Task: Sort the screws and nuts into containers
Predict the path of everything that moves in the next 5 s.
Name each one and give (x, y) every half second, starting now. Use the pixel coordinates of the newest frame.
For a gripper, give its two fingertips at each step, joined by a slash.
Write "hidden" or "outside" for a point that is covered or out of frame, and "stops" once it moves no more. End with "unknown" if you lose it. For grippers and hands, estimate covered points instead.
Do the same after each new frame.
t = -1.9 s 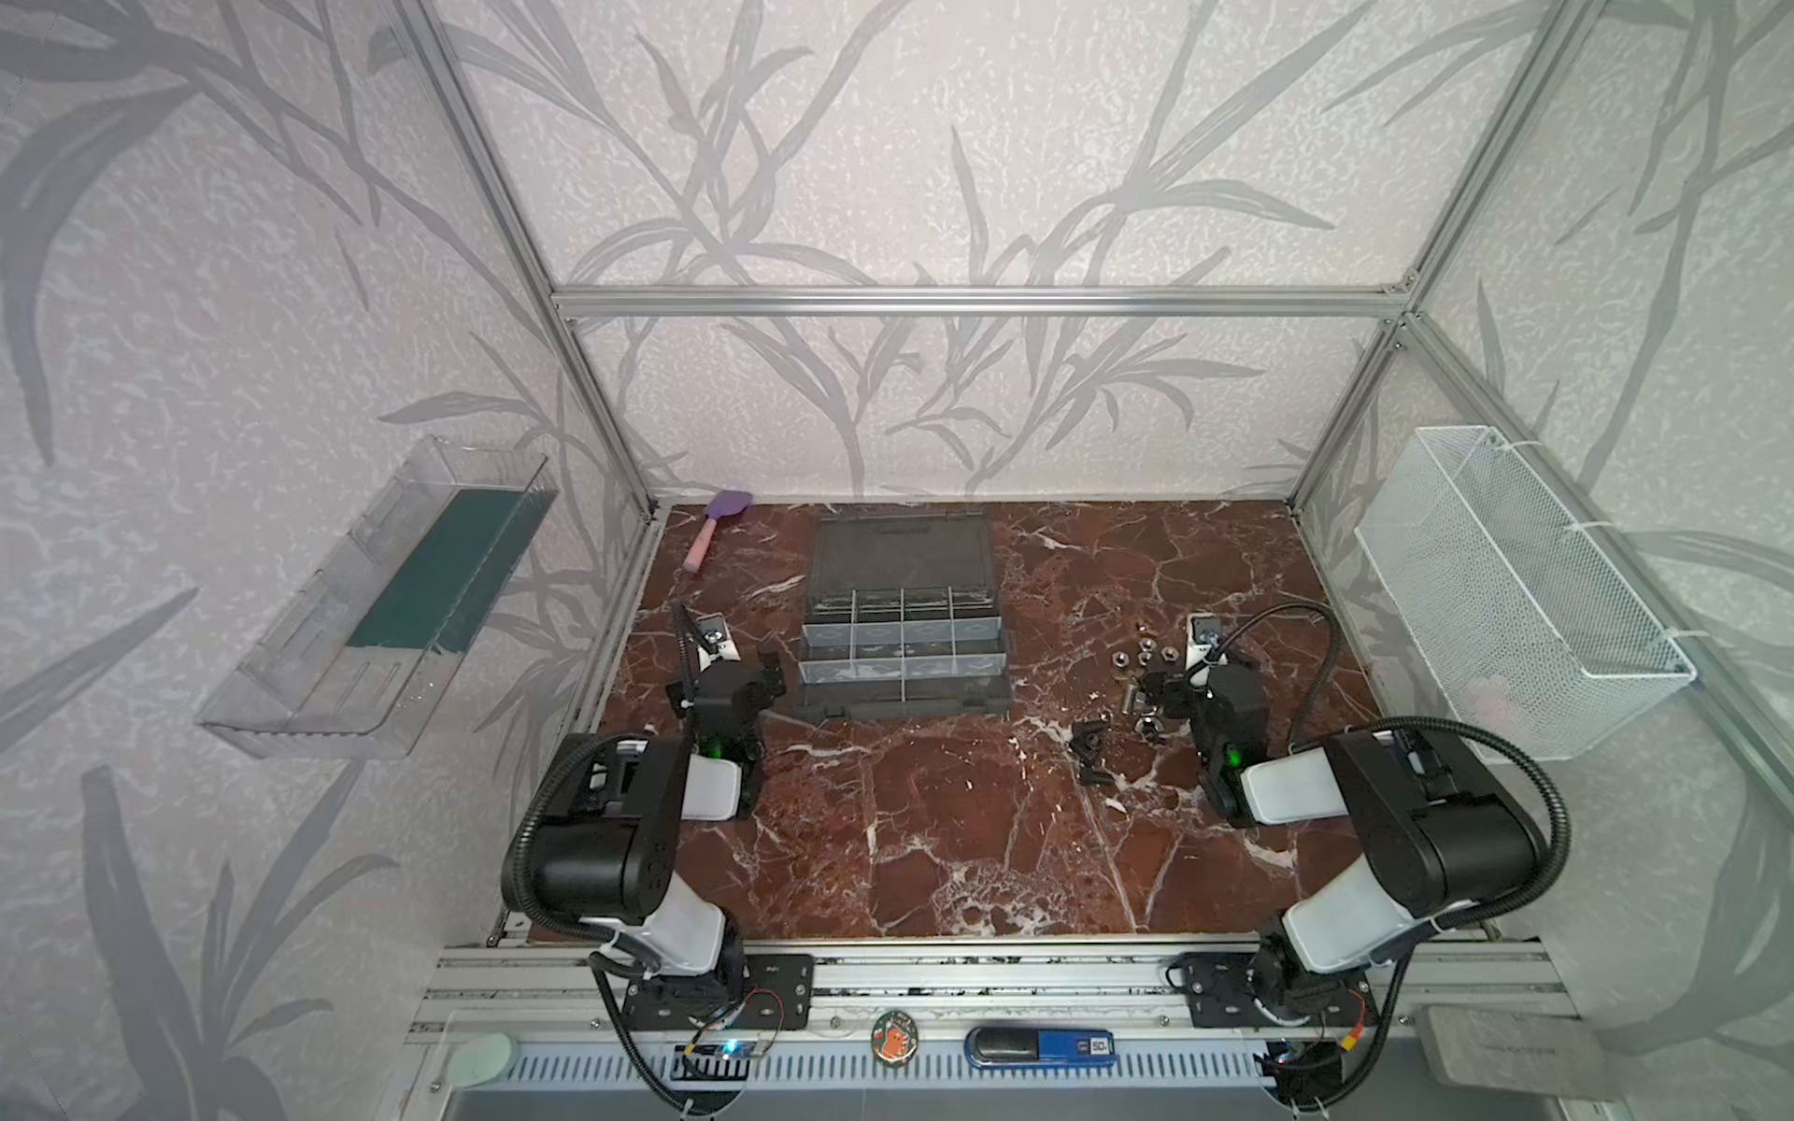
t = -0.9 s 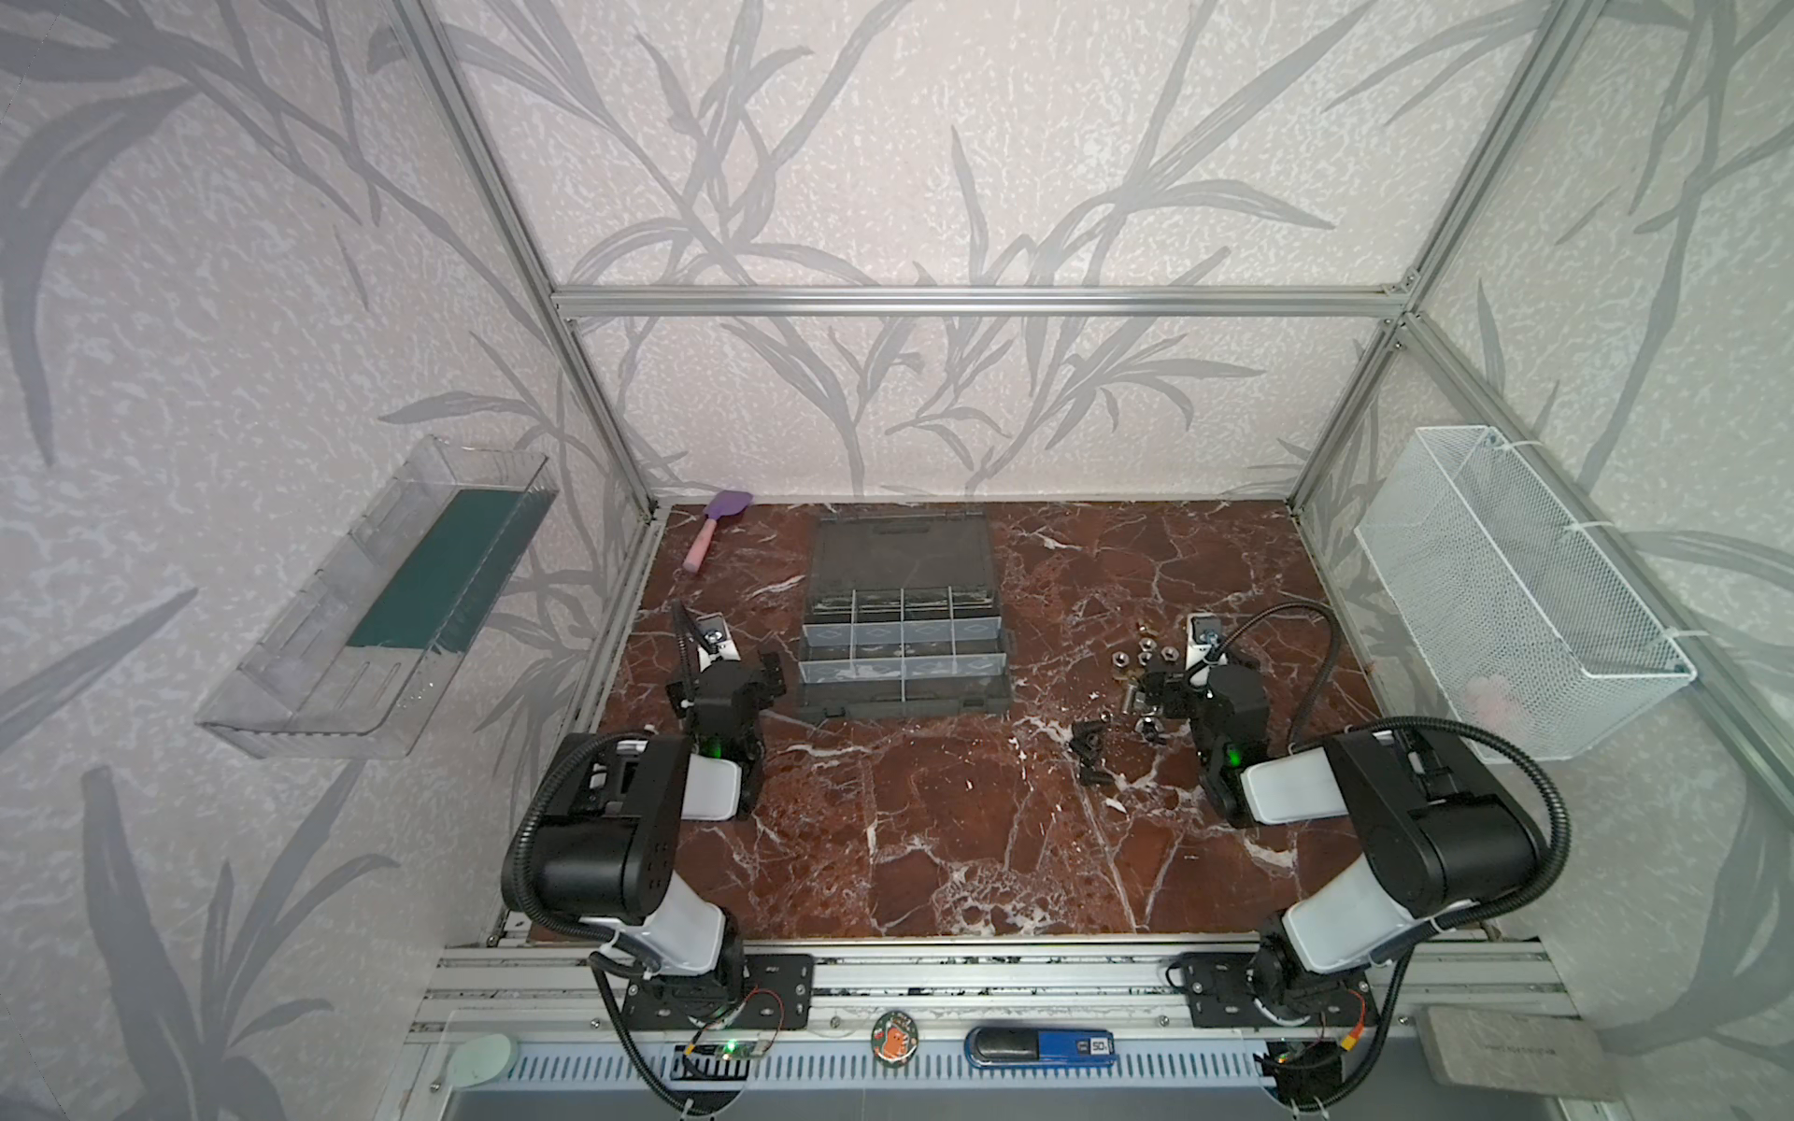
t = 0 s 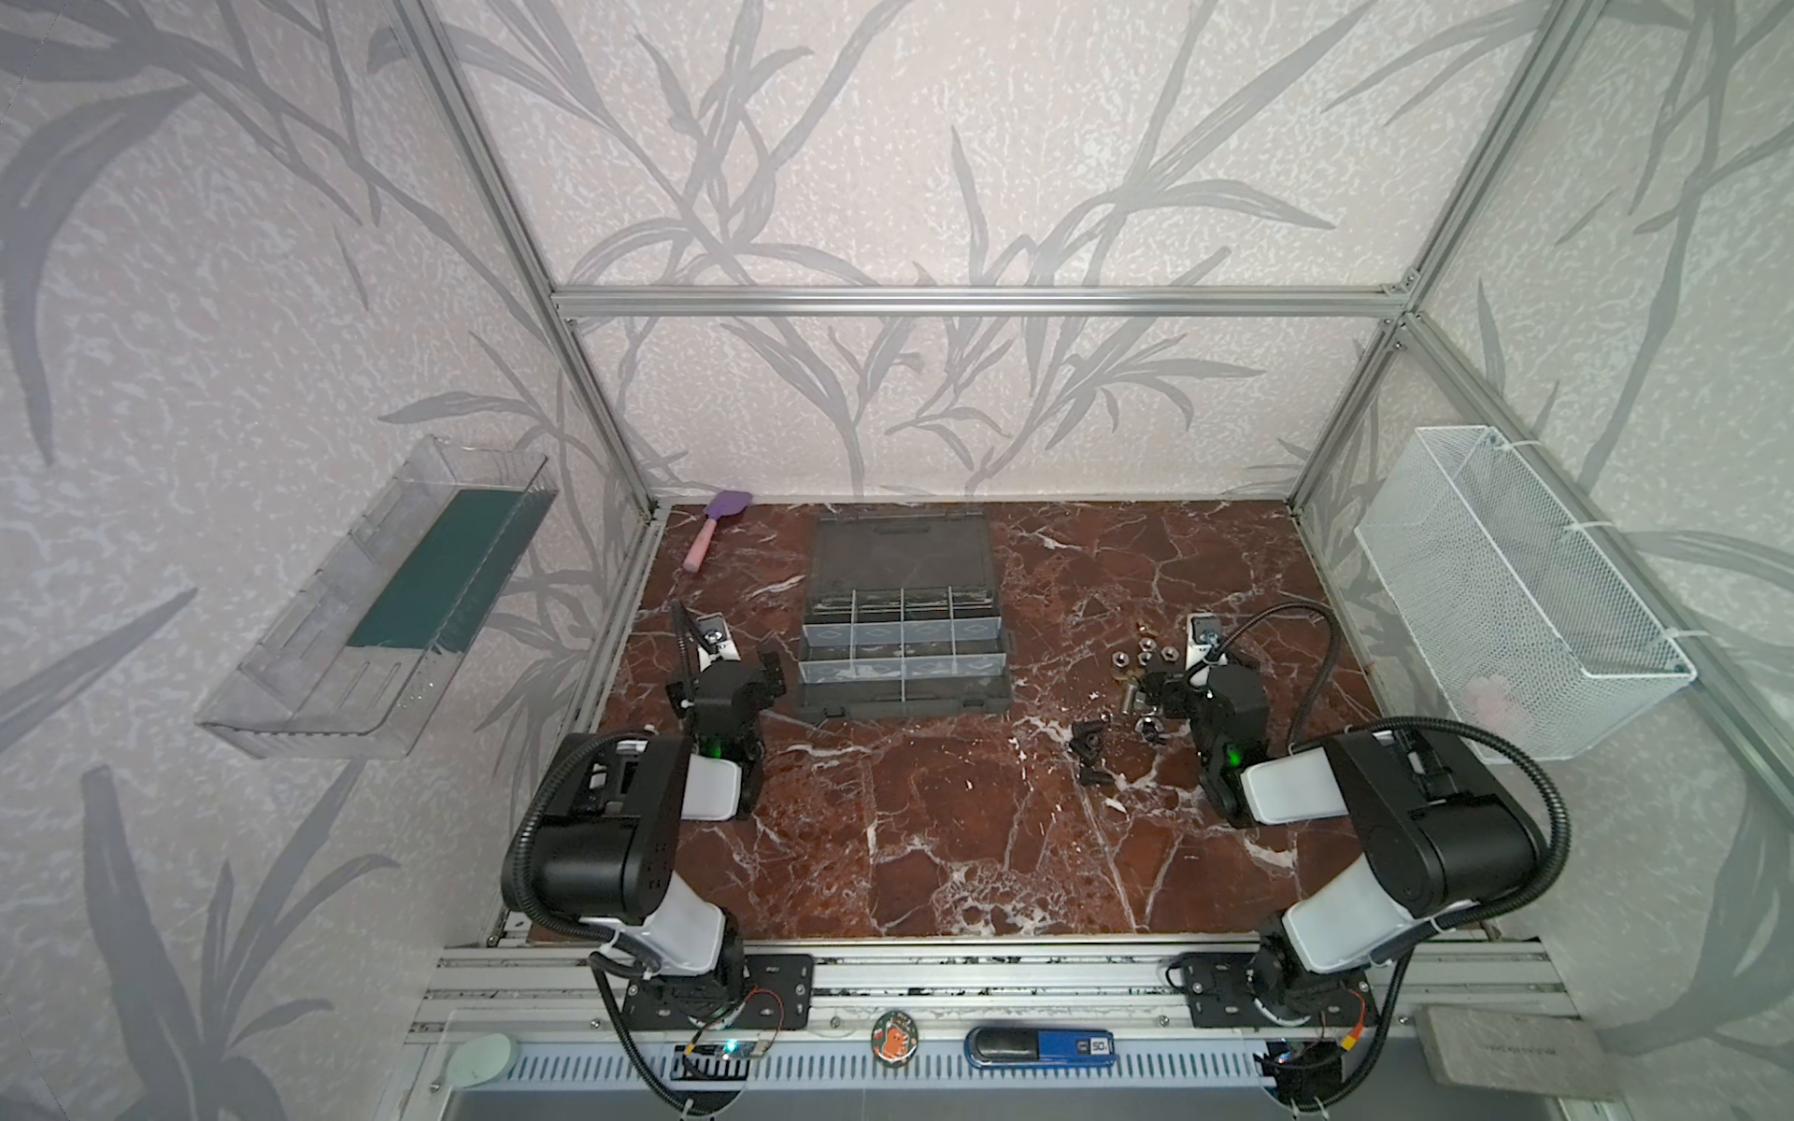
robot's left gripper: (687, 663)/(756, 646) (667, 635)/(739, 613) (708, 596)/(784, 573) (897, 597)/(972, 612) (923, 609)/(995, 627) (936, 638)/(1006, 659) stops
robot's right gripper: (1157, 653)/(1227, 650) (1159, 633)/(1232, 629) (1143, 587)/(1215, 584) (1138, 662)/(1209, 668) (1131, 707)/(1180, 711) (1128, 693)/(1154, 694) (1128, 689)/(1145, 690) (1132, 690)/(1146, 690) (1141, 701)/(1156, 702) stops

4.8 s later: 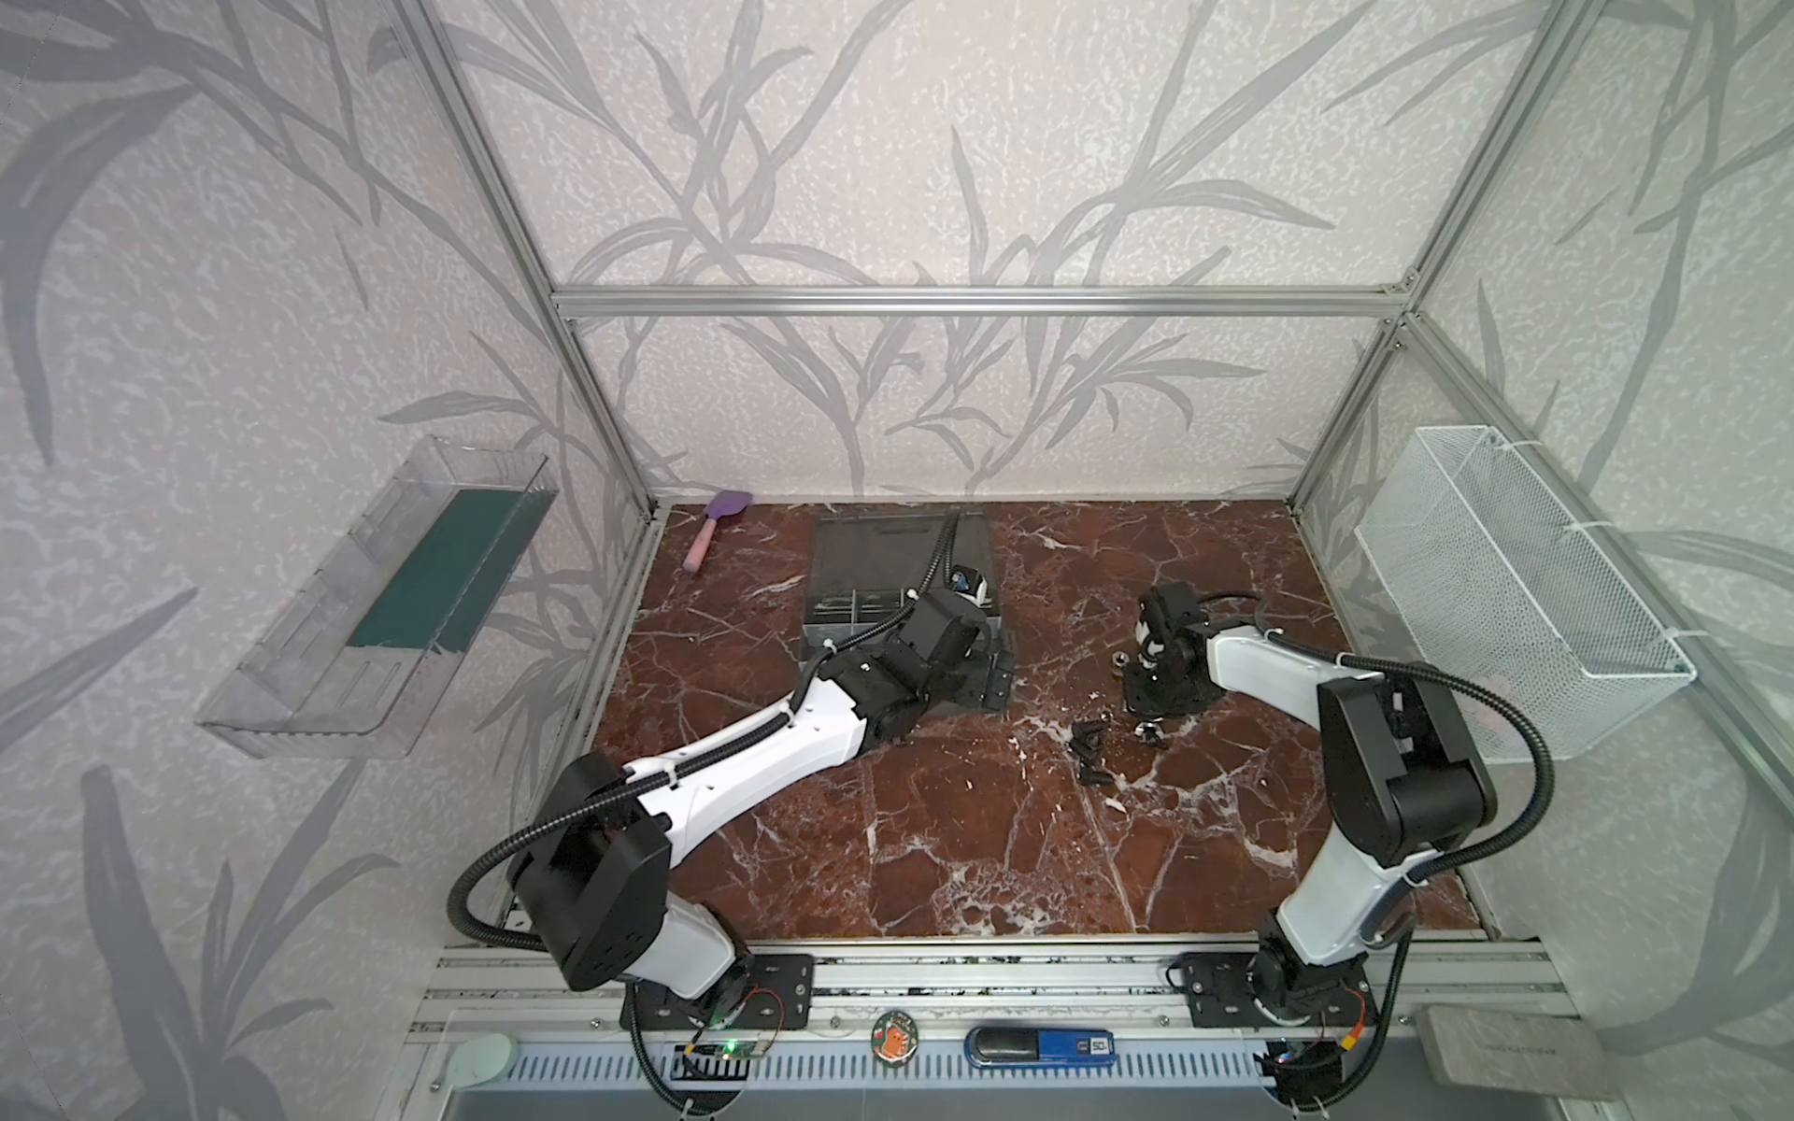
robot's left gripper: (939, 644)/(1009, 664) (933, 635)/(1003, 655) (888, 626)/(960, 634) (877, 656)/(942, 651) (881, 656)/(945, 650) (879, 654)/(943, 647) (886, 642)/(950, 642) (971, 625)/(1037, 632) (990, 604)/(1055, 611) (979, 607)/(1044, 625) (969, 612)/(1035, 630)
robot's right gripper: (1136, 708)/(1147, 709) (1140, 699)/(1149, 699) (1061, 623)/(1069, 622) (969, 647)/(977, 645) (964, 647)/(975, 645) (969, 638)/(990, 633) (1064, 607)/(1126, 606) (1102, 624)/(1156, 628) (1094, 647)/(1138, 649) stops

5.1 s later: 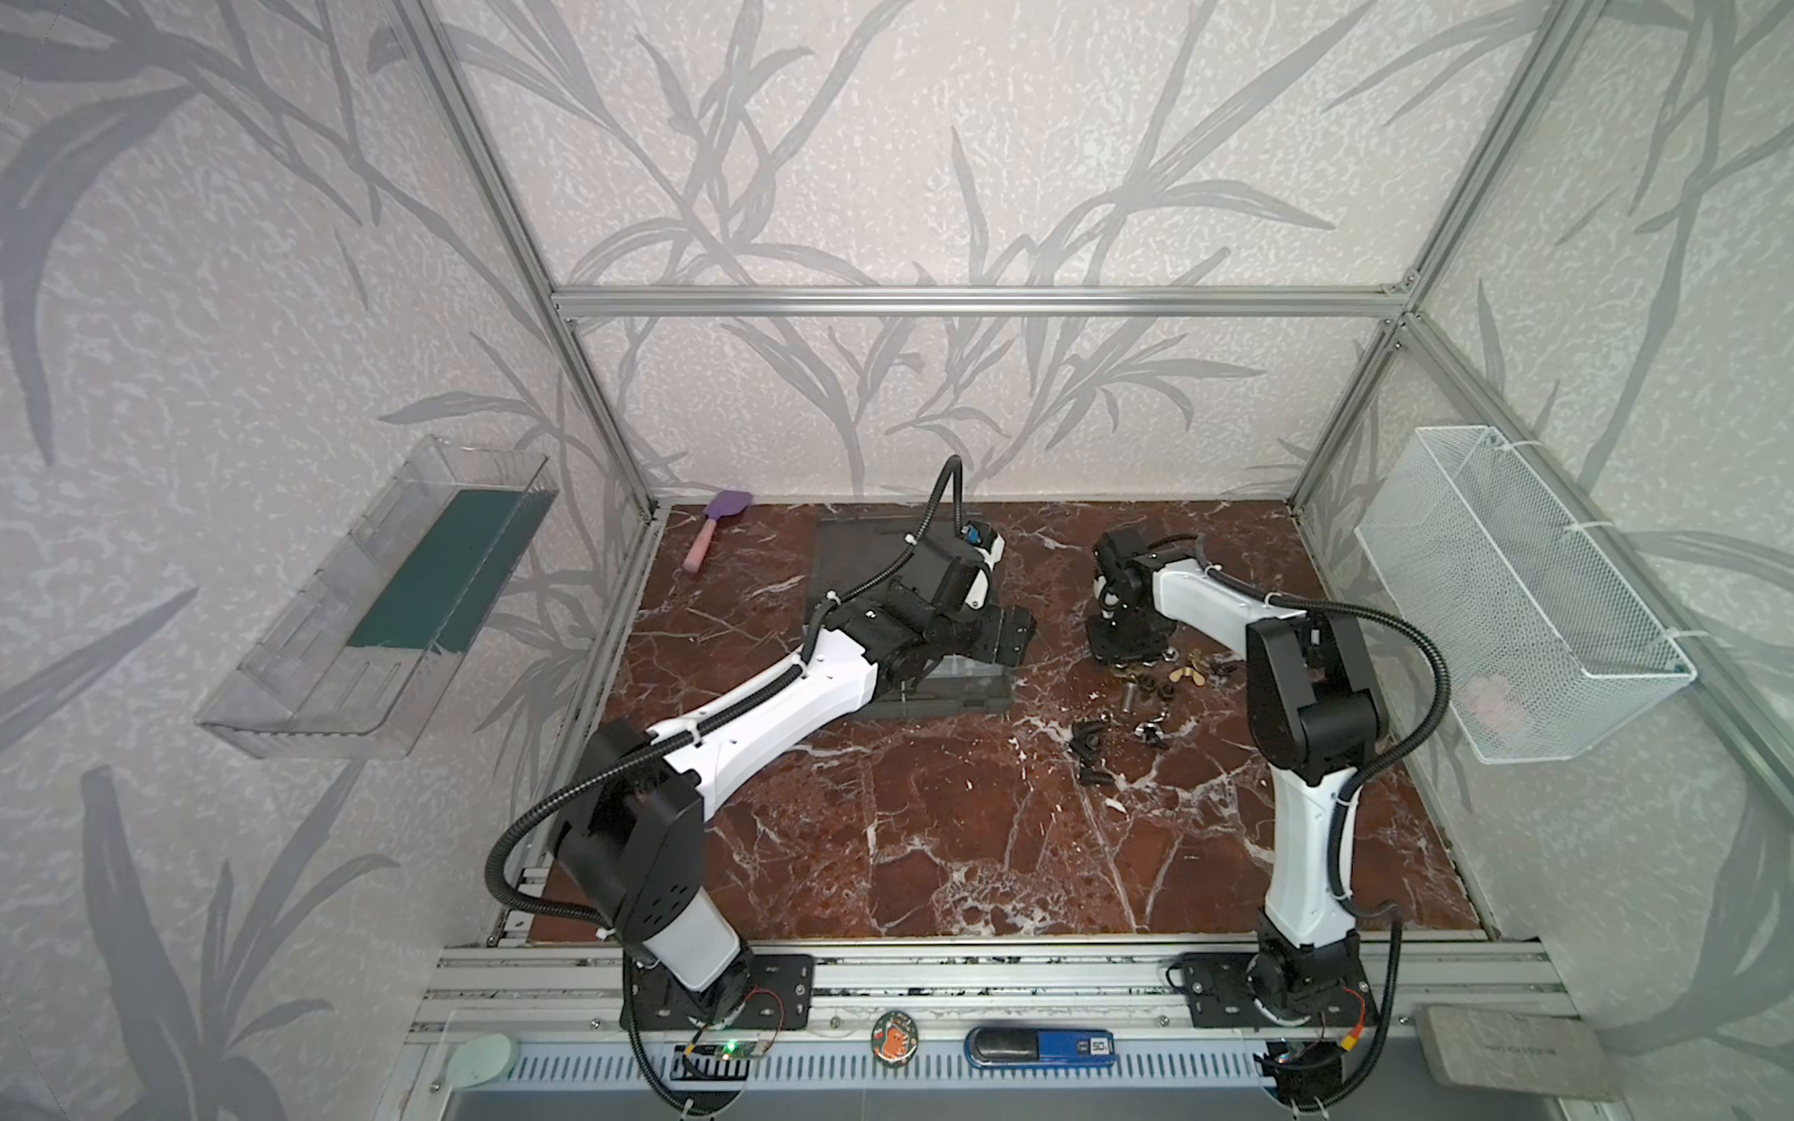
robot's left gripper: (967, 609)/(1033, 628) (967, 609)/(1033, 627) (967, 612)/(1033, 630) (956, 613)/(1024, 630) (884, 611)/(953, 608) (853, 635)/(921, 629) (854, 636)/(920, 626) (865, 635)/(928, 627) (964, 605)/(1029, 609) (1006, 637)/(1070, 645) (1010, 647)/(1073, 656)
robot's right gripper: (1097, 662)/(1128, 659) (1103, 663)/(1127, 660) (1110, 668)/(1128, 666) (1109, 665)/(1124, 662) (1039, 618)/(1054, 614) (963, 629)/(977, 624) (966, 651)/(989, 642) (990, 630)/(1017, 621) (1116, 619)/(1147, 620) (1127, 647)/(1156, 649) (1134, 656)/(1162, 656)

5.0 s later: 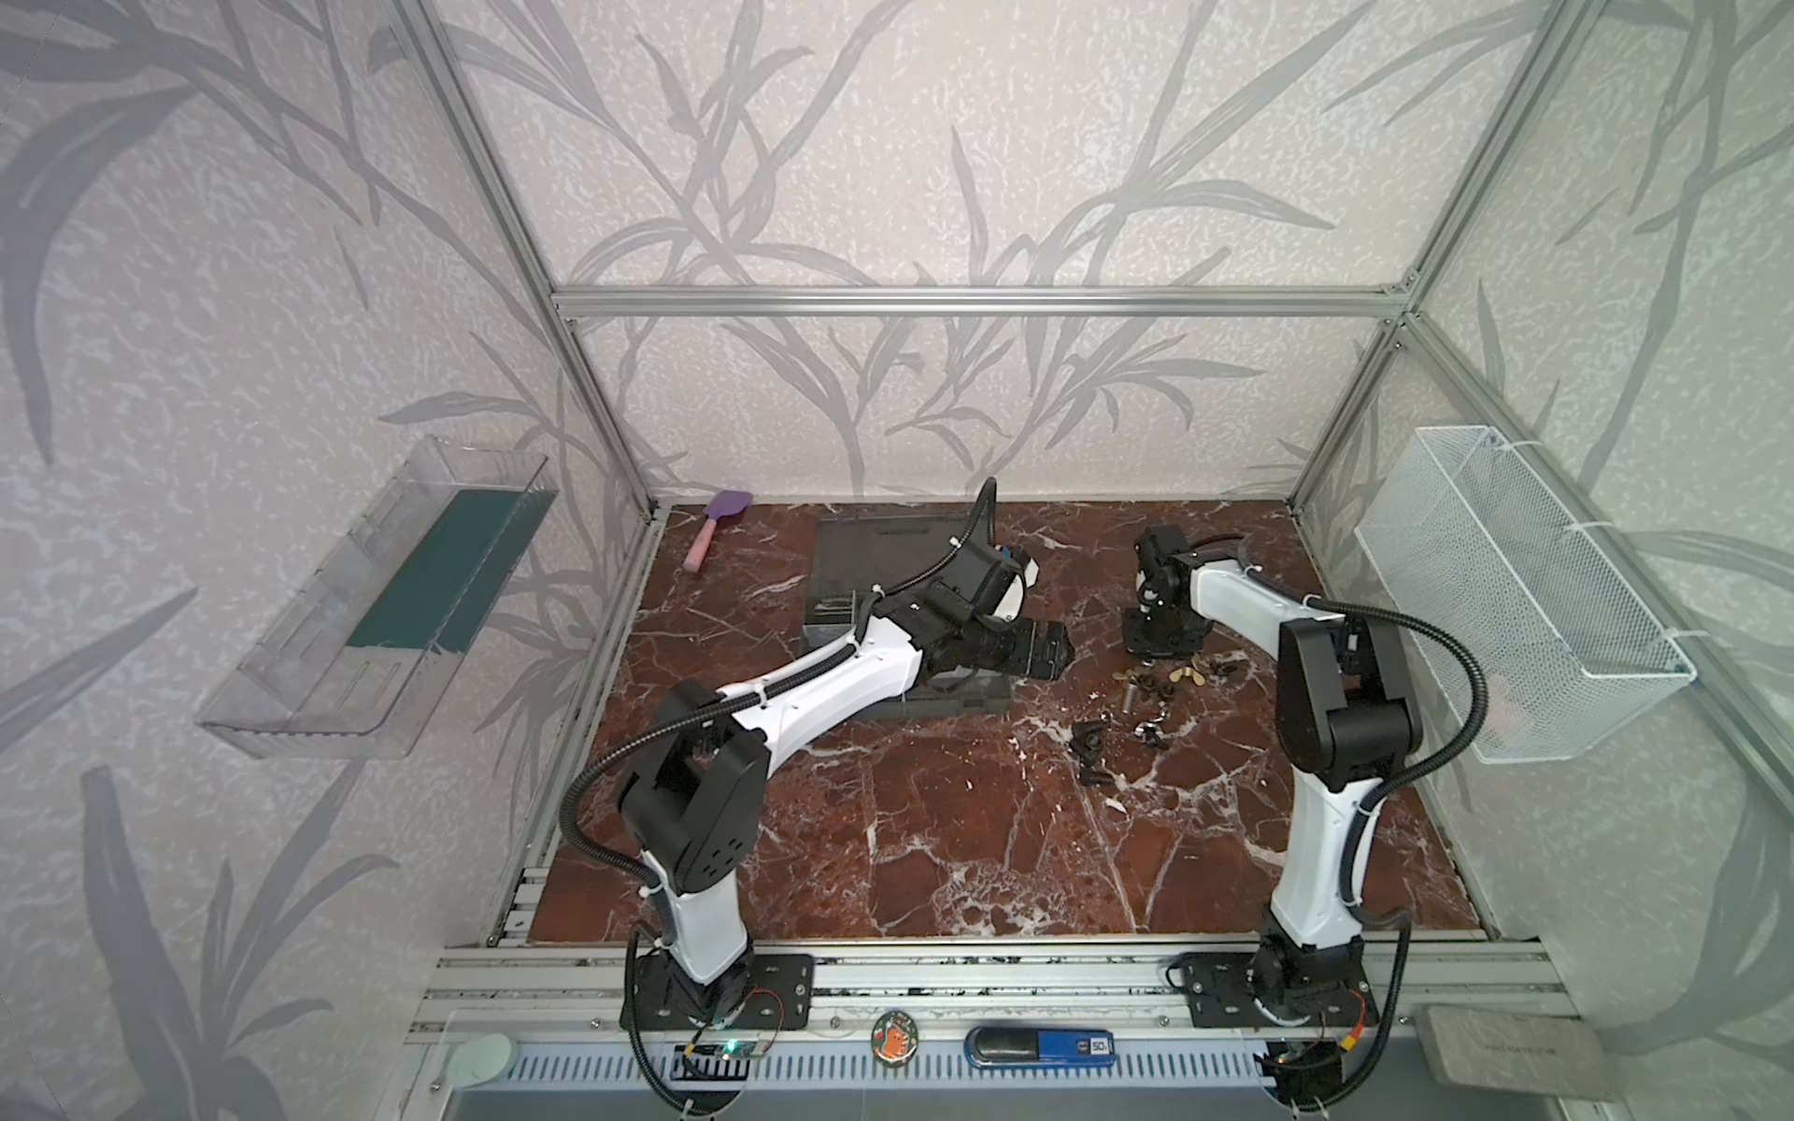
robot's left gripper: (1010, 647)/(1073, 656) (1010, 647)/(1073, 657) (1010, 647)/(1073, 656) (1005, 646)/(1068, 657) (991, 621)/(1056, 635) (897, 622)/(963, 622) (883, 630)/(947, 627) (881, 627)/(944, 621) (884, 624)/(946, 618) (925, 621)/(985, 616) (1021, 615)/(1081, 618)
robot's right gripper: (1134, 655)/(1162, 655) (1137, 660)/(1158, 660) (1139, 660)/(1155, 659) (1141, 650)/(1157, 650) (1108, 629)/(1124, 628) (1003, 596)/(1018, 593) (959, 636)/(973, 631) (954, 638)/(976, 630) (964, 635)/(989, 626) (1083, 610)/(1112, 609) (1145, 627)/(1173, 631)

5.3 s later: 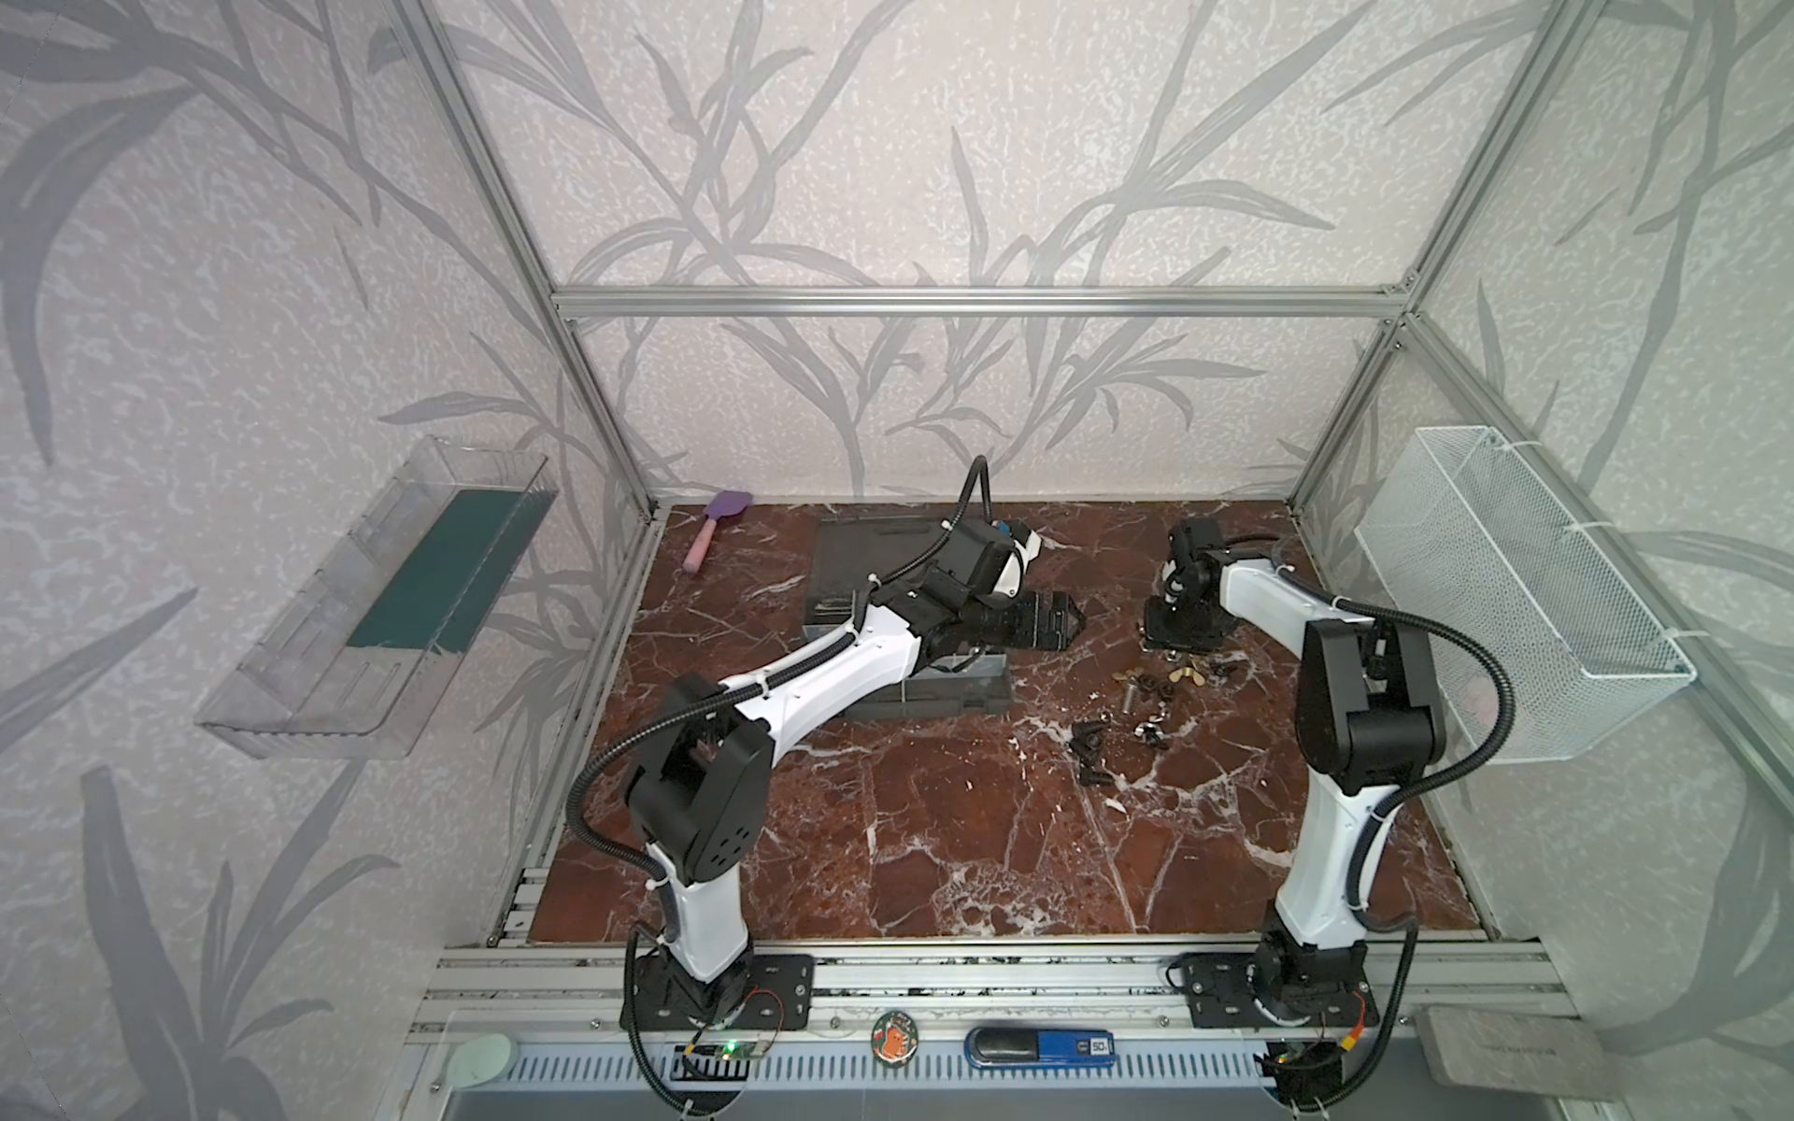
silver hex nut: (1172, 656) (1172, 656) (1172, 656) (1172, 656) hidden hidden hidden hidden hidden hidden (964, 636)
robot's left gripper: (1025, 621)/(1086, 624) (1027, 623)/(1087, 626) (1028, 622)/(1088, 626) (1028, 622)/(1088, 625) (1027, 623)/(1087, 626) (1027, 623)/(1087, 626) (1019, 620)/(1081, 625) (944, 605)/(1007, 605) (887, 633)/(950, 627) stops
robot's right gripper: (1147, 643)/(1175, 647) (1155, 646)/(1184, 649) (1156, 647)/(1185, 650) (1157, 647)/(1180, 649) (1171, 659)/(1196, 663) (1173, 659)/(1195, 663) (1161, 659)/(1177, 661) (1068, 617)/(1084, 615) (962, 619)/(976, 615) (962, 639)/(984, 633) (971, 629)/(997, 621)

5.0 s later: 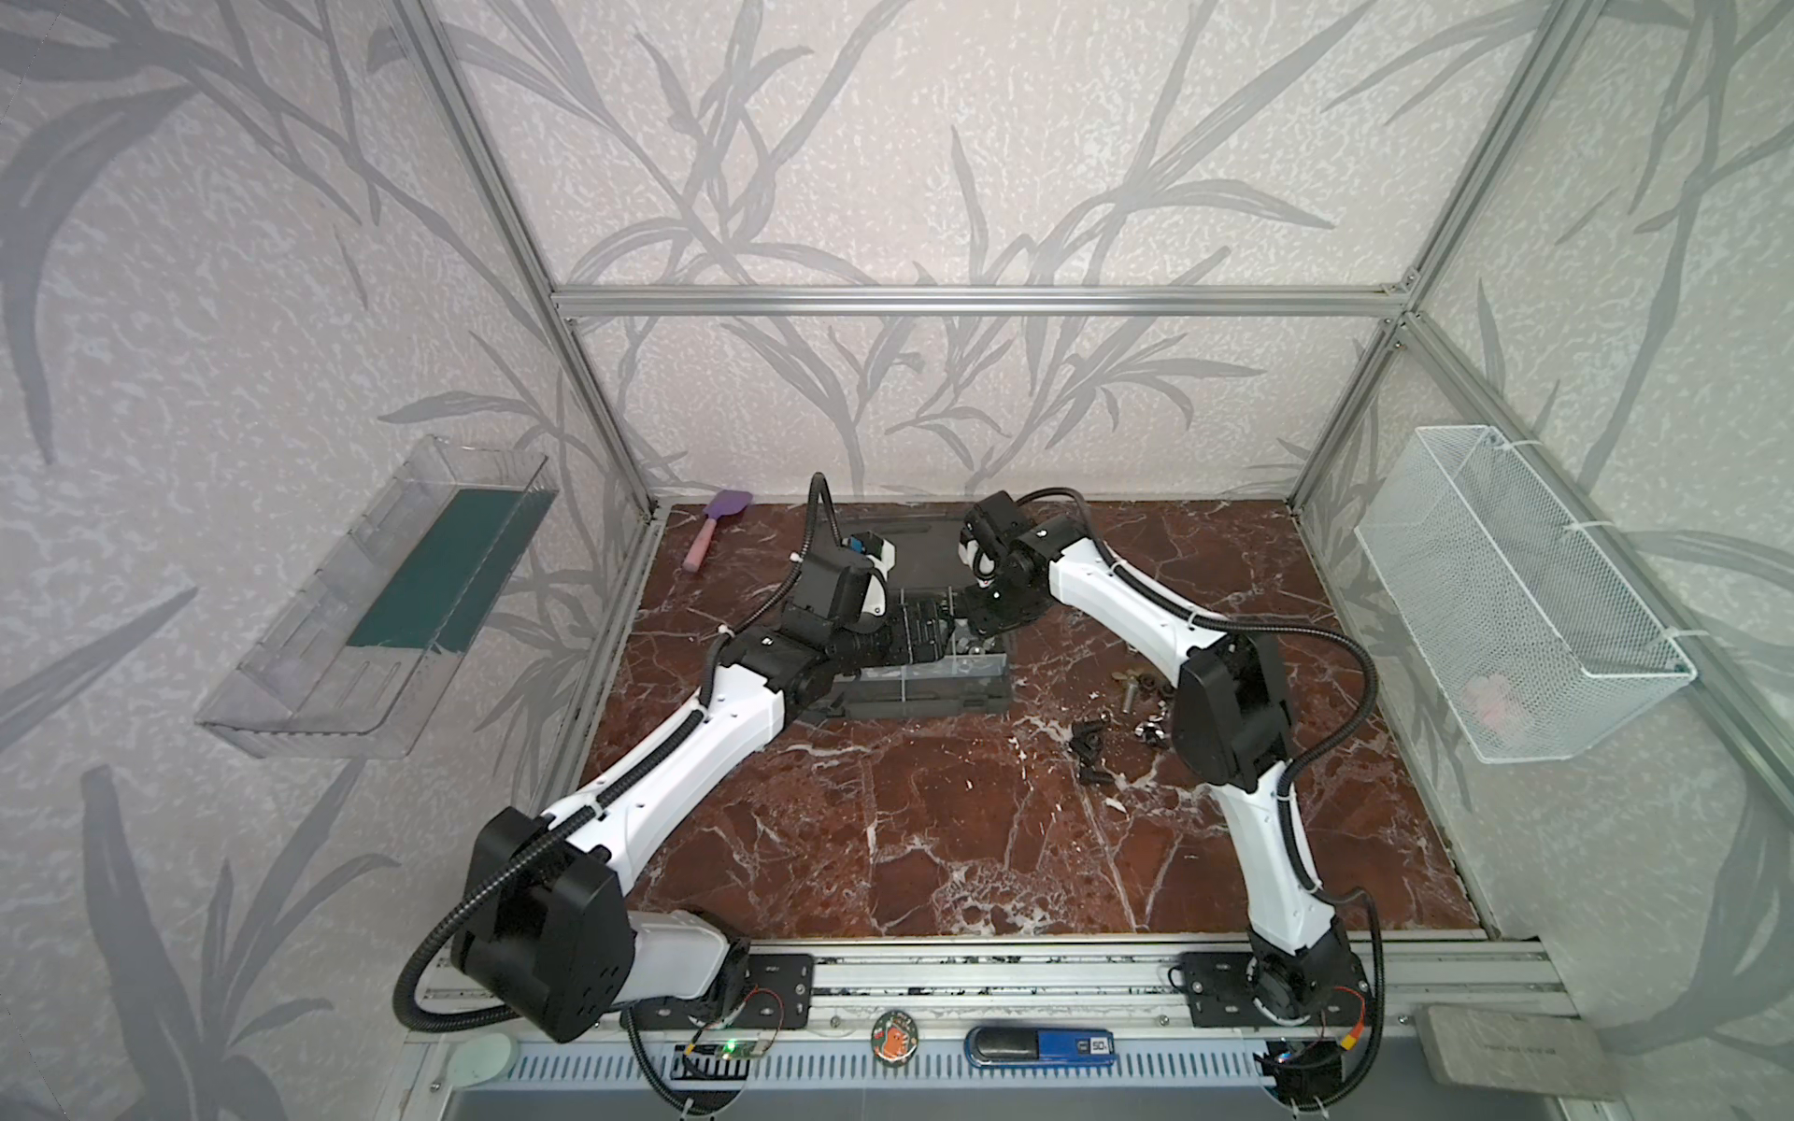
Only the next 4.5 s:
robot's left gripper: (889, 630)/(952, 623) (935, 617)/(998, 614) (1012, 611)/(1075, 616) (1015, 615)/(1078, 622) (1015, 615)/(1078, 622) (1013, 615)/(1077, 623) (1005, 616)/(1069, 625) (950, 631)/(1016, 636) (888, 644)/(952, 639) (886, 644)/(950, 638)
robot's right gripper: (971, 629)/(997, 621) (1067, 611)/(1098, 608) (1120, 627)/(1160, 630) (1117, 647)/(1150, 649) (1123, 651)/(1145, 651) (1124, 648)/(1140, 648) (1111, 648)/(1125, 647) (1046, 629)/(1061, 627) (962, 621)/(976, 616) (966, 640)/(981, 634)

